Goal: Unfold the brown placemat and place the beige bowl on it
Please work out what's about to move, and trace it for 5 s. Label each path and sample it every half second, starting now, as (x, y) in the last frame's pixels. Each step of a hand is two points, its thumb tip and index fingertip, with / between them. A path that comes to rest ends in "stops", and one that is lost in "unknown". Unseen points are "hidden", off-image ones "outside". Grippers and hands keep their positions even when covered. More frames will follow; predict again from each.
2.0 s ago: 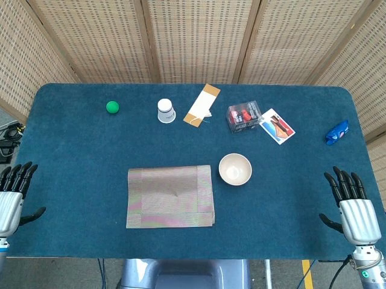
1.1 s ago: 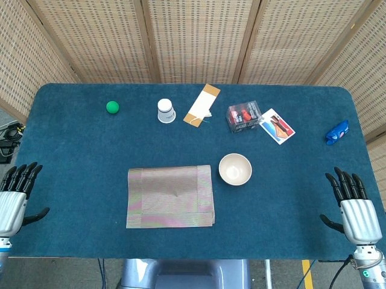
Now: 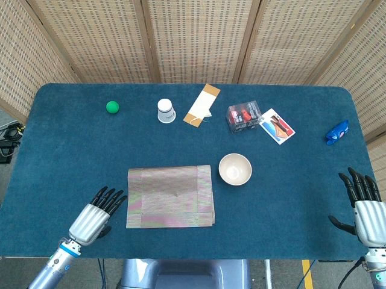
brown placemat: (171, 197) (171, 197) (171, 197) (173, 196) (174, 195) (174, 195) (174, 196) (173, 196) (173, 193) (171, 188) (171, 169)
left robot hand: (110, 227)/(126, 197) (115, 228)/(133, 199) (120, 227)/(139, 199) (128, 226)/(146, 202) (133, 224)/(151, 204) (137, 221)/(147, 209) (139, 218)/(142, 213) (136, 213)/(138, 208) (129, 181)/(131, 175) (133, 141)/(136, 134) (129, 117)/(133, 108)

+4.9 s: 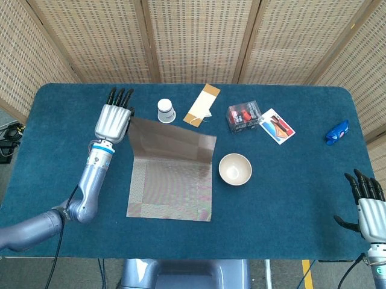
brown placemat: (171, 170) (169, 163) stops
white paper cup: (166, 111) (166, 109) (168, 98) stops
left robot hand: (130, 117)/(133, 111) (126, 117)/(131, 96) (116, 135)/(122, 99) (82, 175)/(83, 137) (55, 211)/(50, 173) (55, 211)/(50, 174) (52, 208)/(45, 171) (53, 206)/(44, 168) (56, 204)/(48, 166) stops
right robot hand: (335, 216)/(346, 174) (336, 217)/(346, 175) (334, 218)/(343, 175) (325, 222)/(331, 179) (317, 224)/(320, 181) (279, 215)/(275, 186) (239, 208)/(232, 184) (236, 197)/(229, 176) (237, 187)/(233, 175) (238, 183)/(235, 177) (243, 182)/(241, 176)

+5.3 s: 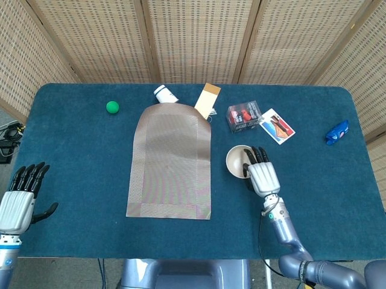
beige bowl: (242, 162) (280, 156) (289, 163) stops
left robot hand: (57, 204)/(49, 166) (57, 204)/(49, 166) (58, 205)/(49, 167) (53, 206)/(44, 168) (51, 208)/(41, 169) (49, 207)/(38, 169) (46, 205)/(34, 167) stops
right robot hand: (247, 181)/(245, 176) (281, 175)/(280, 170) (291, 180)/(290, 175) (278, 190)/(276, 159) (243, 203)/(234, 168) (214, 215)/(200, 180) (212, 222)/(196, 186) (213, 226)/(200, 189) (210, 223)/(199, 187) (206, 221)/(197, 187) (203, 216)/(197, 190)

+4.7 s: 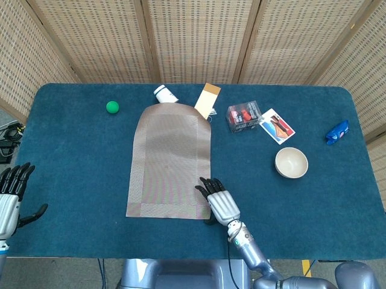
brown placemat: (171, 163) (170, 161) (169, 160) (169, 160) (169, 160) (177, 168) (188, 178) (202, 180) (223, 178) (227, 178) (229, 179)
left robot hand: (46, 205)/(34, 166) (47, 205)/(35, 166) (47, 205)/(35, 166) (47, 205)/(35, 166) (48, 205)/(36, 166) (50, 206)/(40, 168) (53, 208)/(43, 170) (53, 208)/(43, 170) (53, 208)/(43, 169) (54, 208)/(45, 170) (60, 206)/(53, 167)
right robot hand: (204, 221)/(195, 187) (203, 213)/(198, 192) (201, 207)/(200, 198) (201, 206)/(202, 201) (204, 207)/(204, 202) (221, 207)/(221, 202) (242, 206)/(242, 202) (264, 193)/(264, 189) (286, 178)/(287, 173) (296, 179)/(297, 151) (305, 186)/(310, 146)

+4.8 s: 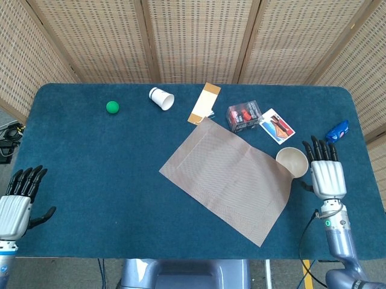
left robot hand: (55, 208)/(46, 170) (69, 201)/(66, 161) (92, 192)/(96, 152) (134, 179)/(149, 142) (154, 176)/(171, 143) (161, 171)/(175, 143) (167, 170)/(180, 147) (172, 169)/(183, 150) (177, 166)/(183, 155) (177, 165)/(181, 159) (170, 167)/(173, 161)
right robot hand: (301, 182)/(303, 142) (313, 193)/(324, 153) (324, 202)/(342, 160) (331, 201)/(353, 159) (330, 202)/(352, 159) (330, 203)/(352, 159) (330, 203)/(352, 159) (329, 203)/(351, 159) (327, 203)/(349, 160) (326, 204)/(347, 161) (325, 205)/(345, 161)

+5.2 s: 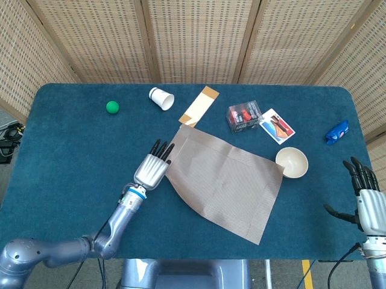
brown placemat: (222, 182) (213, 188) (206, 193) (203, 197) (200, 199) stops
tan and white bookmark: (199, 107) (182, 119) (169, 130) (162, 137) (160, 139) stops
left robot hand: (167, 168)/(170, 162) (157, 188)/(161, 182) (151, 204)/(155, 199) (149, 215)/(154, 210) (140, 220)/(151, 206) (122, 218)/(135, 192) (101, 209)/(110, 176) (89, 202)/(93, 166) (88, 199)/(90, 163) stops
right robot hand: (324, 205)/(344, 161) (323, 208)/(342, 164) (321, 210)/(340, 166) (320, 211)/(338, 167) (319, 213)/(335, 169) (316, 214)/(330, 170) (308, 205)/(314, 167) (299, 193)/(300, 162) (292, 186)/(293, 162) (290, 183)/(292, 166) (289, 180)/(292, 170)

